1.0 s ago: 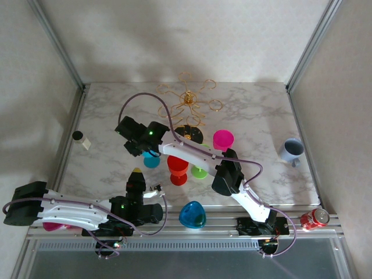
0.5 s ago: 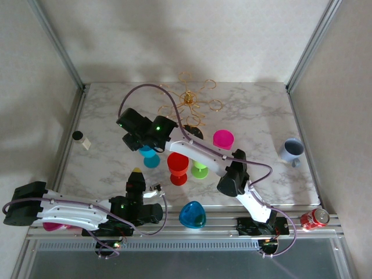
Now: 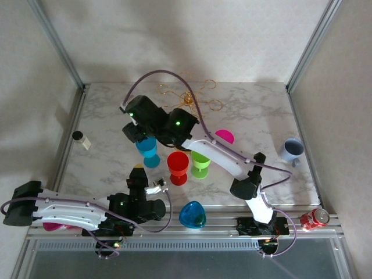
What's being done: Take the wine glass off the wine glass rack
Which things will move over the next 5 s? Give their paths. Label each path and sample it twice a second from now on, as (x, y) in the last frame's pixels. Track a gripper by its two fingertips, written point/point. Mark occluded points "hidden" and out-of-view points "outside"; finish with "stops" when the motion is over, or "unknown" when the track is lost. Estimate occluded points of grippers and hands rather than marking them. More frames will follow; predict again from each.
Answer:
robot's left gripper: (140, 164)/(140, 164) (133, 134)/(137, 136) (101, 84)/(112, 82) (91, 86)/(111, 79) (86, 98)/(107, 89) (86, 113)/(107, 105) (91, 130)/(110, 122) (94, 136)/(113, 128) stops
robot's right gripper: (129, 129)/(140, 121) (156, 110)/(170, 101) (221, 92)/(238, 90) (240, 102)/(264, 105) (250, 115)/(272, 119) (251, 121)/(272, 126) (251, 126)/(271, 131) (251, 132)/(270, 136) (248, 132)/(267, 136) stops

